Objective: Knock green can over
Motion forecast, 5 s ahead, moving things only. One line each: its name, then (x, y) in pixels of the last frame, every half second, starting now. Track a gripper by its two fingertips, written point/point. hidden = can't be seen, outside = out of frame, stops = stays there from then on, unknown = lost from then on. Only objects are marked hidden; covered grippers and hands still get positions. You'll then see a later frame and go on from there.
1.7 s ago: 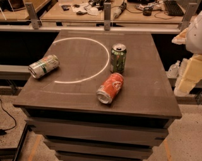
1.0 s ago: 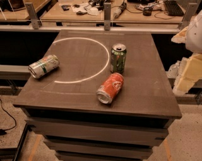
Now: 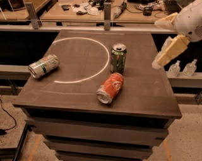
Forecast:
robot gripper: (155, 66)/(156, 24) (140, 56)/(143, 20) (129, 54)/(134, 21) (119, 58)/(127, 27) (107, 65)/(118, 37) (105, 66)/(117, 40) (105, 64)/(117, 39) (110, 62)/(121, 36) (110, 63)/(123, 37) (112, 63)/(125, 38) (111, 61)/(123, 39)

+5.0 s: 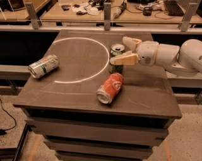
green can: (117, 59) (117, 59) (116, 58) (116, 50) (118, 43) (122, 38) (127, 37) (134, 43) (135, 51) (130, 58) (127, 62)
robot gripper: (111, 61)/(123, 39) (111, 56)/(118, 42) (110, 54)/(115, 43) (109, 46)/(114, 35) (110, 39)/(115, 27) (112, 34)/(118, 21) (115, 34)/(120, 22) (120, 40)/(125, 28) (121, 48)/(125, 36) (117, 56)/(122, 45) (114, 62)/(120, 49)

